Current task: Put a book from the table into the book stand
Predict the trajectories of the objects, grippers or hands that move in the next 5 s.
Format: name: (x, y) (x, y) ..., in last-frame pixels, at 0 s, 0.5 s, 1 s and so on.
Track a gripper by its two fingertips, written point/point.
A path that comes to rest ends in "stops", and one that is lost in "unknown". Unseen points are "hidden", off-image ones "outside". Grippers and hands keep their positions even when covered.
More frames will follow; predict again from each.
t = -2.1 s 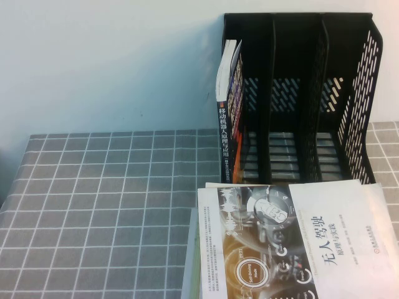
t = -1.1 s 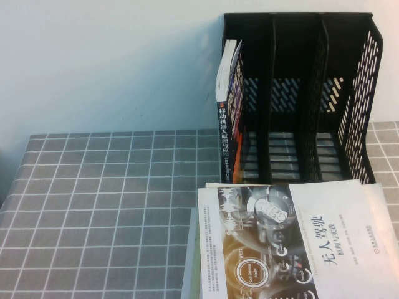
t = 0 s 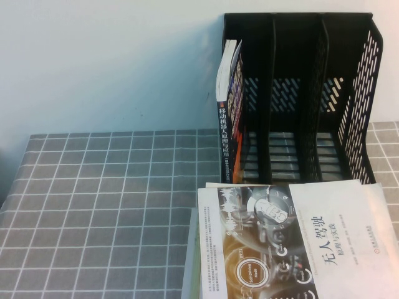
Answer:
white and brown self-driving book: (289, 254) (289, 254) (280, 255) (271, 256) (263, 258) (256, 259) (250, 260) (244, 259) (236, 259) stops
robot's left gripper: outside (94, 196)/(94, 196) (153, 188)/(153, 188) (162, 181)/(162, 181) (168, 195)/(180, 174) (131, 200)/(141, 171) (133, 232)/(144, 200) (137, 230)/(145, 197) (163, 228)/(171, 195) (163, 265)/(172, 232) (163, 265)/(172, 232)
robot's right gripper: outside outside (396, 200)/(396, 200) (388, 226)/(388, 226) (349, 242)/(349, 242) (349, 242)/(349, 242) (349, 242)/(349, 242) (336, 229)/(336, 229) (328, 232)/(328, 232) stops

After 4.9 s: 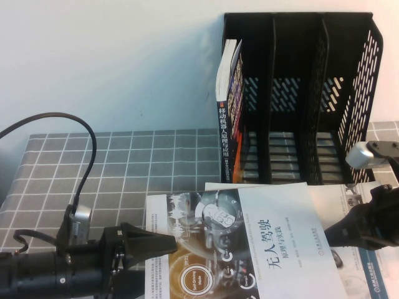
white and brown self-driving book: (236, 259) (236, 259) (236, 259) (226, 220) (215, 180) (239, 55) (260, 69) (261, 81) (262, 94) (266, 95) (266, 92)
robot's left gripper: (162, 265)/(172, 232) (164, 260)/(170, 238) (167, 249)/(168, 244) (164, 242)/(166, 238) (150, 155)/(152, 150) (183, 14)/(187, 8) (214, 13)/(219, 9) (222, 31)/(228, 27) (228, 52)/(235, 49) (222, 46)/(228, 42) (226, 41)/(233, 37)
robot's right gripper: (328, 232)/(328, 232) (328, 231)/(328, 231) (329, 234)/(329, 234) (371, 230)/(371, 230) outside outside outside outside outside outside outside

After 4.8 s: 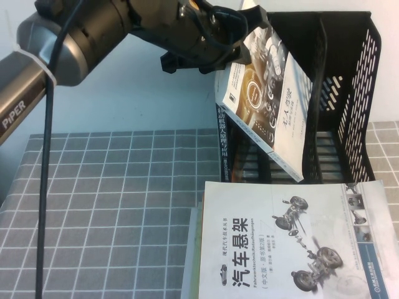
white and brown self-driving book: (268, 92) (263, 92) (267, 83) (273, 94) (280, 105) (295, 111) (304, 112) stops
robot's left gripper: (228, 47)/(235, 43) (223, 41)/(229, 37) (234, 33)/(241, 30) (256, 56)/(263, 54) (264, 36)/(287, 33) outside outside (58, 47)/(58, 47) (50, 46)/(51, 46) outside outside

